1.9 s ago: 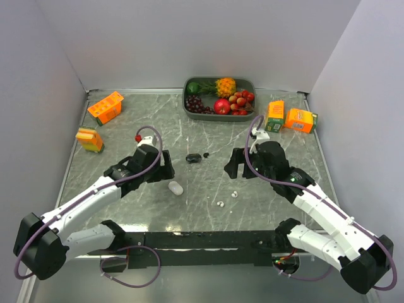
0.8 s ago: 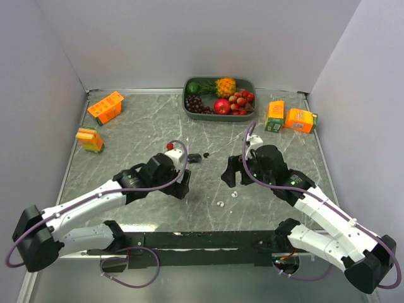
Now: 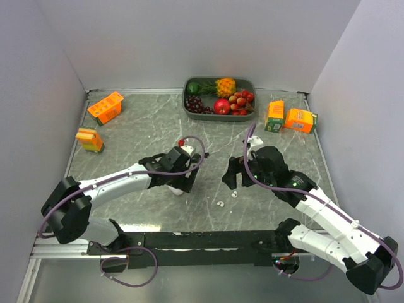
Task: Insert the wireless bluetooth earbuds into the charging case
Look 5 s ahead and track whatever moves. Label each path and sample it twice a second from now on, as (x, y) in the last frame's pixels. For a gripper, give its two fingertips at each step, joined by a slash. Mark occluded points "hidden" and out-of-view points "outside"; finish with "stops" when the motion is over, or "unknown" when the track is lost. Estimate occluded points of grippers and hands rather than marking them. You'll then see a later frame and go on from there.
robot's left gripper: (171, 179)/(190, 187) (167, 186)/(187, 193) (164, 185)/(183, 191) (168, 185)/(186, 191) (171, 185)/(186, 188) (170, 180)/(191, 181) (168, 183)/(188, 187) (170, 182)/(189, 190) stops

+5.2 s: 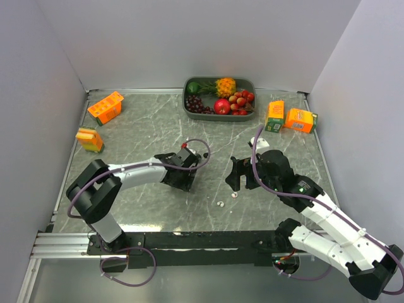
white earbud charging case: hidden hidden (190, 180) (196, 186) (197, 186) (197, 186) (197, 185) (197, 184) stops
robot's left gripper: (173, 184)/(187, 189) (175, 174)/(190, 177) (190, 175)/(200, 186) (196, 180)/(204, 194) (195, 180)/(204, 195) (195, 180)/(204, 194) (194, 179)/(203, 194) stops
robot's right gripper: (226, 179)/(245, 173) (227, 178)/(246, 173) (220, 175)/(237, 168) (208, 180)/(224, 173) (198, 184)/(214, 176) (195, 186)/(210, 178) (195, 185)/(211, 178) (196, 183)/(212, 176) (197, 183)/(213, 176) (199, 182)/(215, 175) (196, 186)/(211, 178)

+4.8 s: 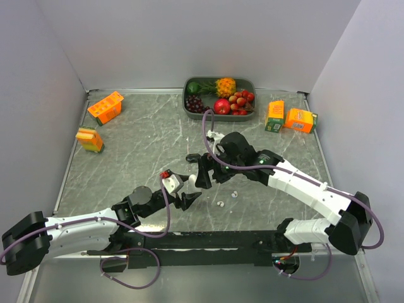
white earbud charging case: (194, 183) (194, 183) (194, 182) (194, 182) (194, 181) (194, 181) (194, 181) (196, 181) (204, 177) (211, 173) (213, 177)
robot's left gripper: (192, 178)/(201, 192) (192, 178)/(201, 192) (191, 177)/(200, 191) (190, 177)/(200, 191) (190, 176)/(200, 190) (190, 175)/(200, 189) (190, 176)/(200, 190) (192, 175)/(202, 191) (193, 173)/(207, 190) (185, 171)/(203, 179) (196, 176)/(210, 193)
robot's right gripper: (196, 184)/(212, 177) (195, 187)/(211, 179) (195, 185)/(211, 178) (197, 183)/(213, 177) (195, 182)/(210, 178) (192, 181)/(201, 179) (194, 181)/(197, 180) (197, 182)/(200, 181) (205, 180)/(208, 178) (212, 175)/(216, 173) (214, 178)/(217, 176)

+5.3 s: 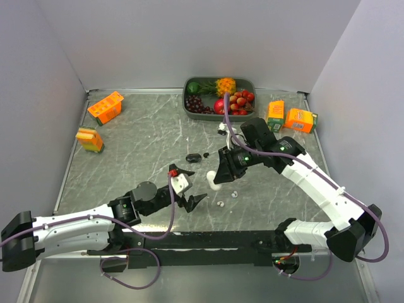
white earbud charging case: (213, 181) (211, 182) (209, 184) (207, 186) (207, 186) (208, 187) (208, 187) (207, 187) (205, 186) stops
robot's left gripper: (195, 173)/(207, 194) (200, 176)/(209, 199) (203, 176)/(212, 200) (205, 177)/(212, 196) (205, 178)/(212, 196) (205, 178)/(212, 196) (205, 178)/(212, 196) (205, 179)/(212, 197) (202, 177)/(210, 195) stops
robot's right gripper: (215, 181)/(218, 179) (212, 183)/(215, 181) (208, 185)/(211, 183) (208, 186)/(211, 184) (208, 186)/(211, 184) (207, 182)/(212, 179) (206, 182)/(211, 177) (206, 182)/(210, 180) (205, 181)/(208, 178) (205, 180)/(210, 177) (208, 177)/(213, 174)

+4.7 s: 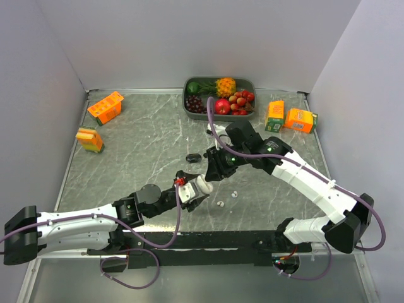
white earbud charging case: (204, 184) (204, 182) (203, 180) (203, 179) (208, 172) (213, 173) (208, 181) (206, 183) (205, 183) (202, 180) (200, 179)
robot's left gripper: (201, 176)/(209, 194) (200, 174)/(209, 192) (199, 172)/(209, 190) (198, 172)/(208, 189) (194, 170)/(207, 191) (194, 166)/(202, 187) (203, 174)/(205, 197) (204, 178)/(206, 196) (205, 184)/(206, 191) (205, 182)/(205, 189) (200, 180)/(201, 186)
robot's right gripper: (206, 179)/(211, 176) (209, 177)/(215, 173) (206, 179)/(211, 176) (207, 178)/(208, 178) (212, 171)/(213, 170) (219, 170)/(220, 168) (212, 179)/(212, 177) (208, 180)/(209, 178) (208, 180)/(209, 177) (207, 181)/(209, 174) (206, 176)/(211, 166)

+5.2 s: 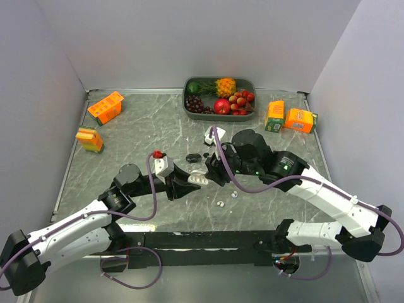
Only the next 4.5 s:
white earbud charging case: (198, 178) (199, 177) (191, 172) (182, 169) (178, 167) stops
robot's left gripper: (199, 180)/(200, 186) (200, 180)/(201, 186) (192, 175)/(195, 181) (183, 172)/(187, 176) (179, 170)/(183, 174) (178, 171)/(183, 174) stops
robot's right gripper: (205, 175)/(211, 165) (207, 173)/(213, 164) (226, 165)/(238, 159) (235, 191)/(241, 192) (236, 190)/(238, 190) (225, 196)/(231, 196) (221, 199)/(227, 198) (219, 201)/(225, 200) (219, 203)/(224, 202) (220, 203)/(221, 203)

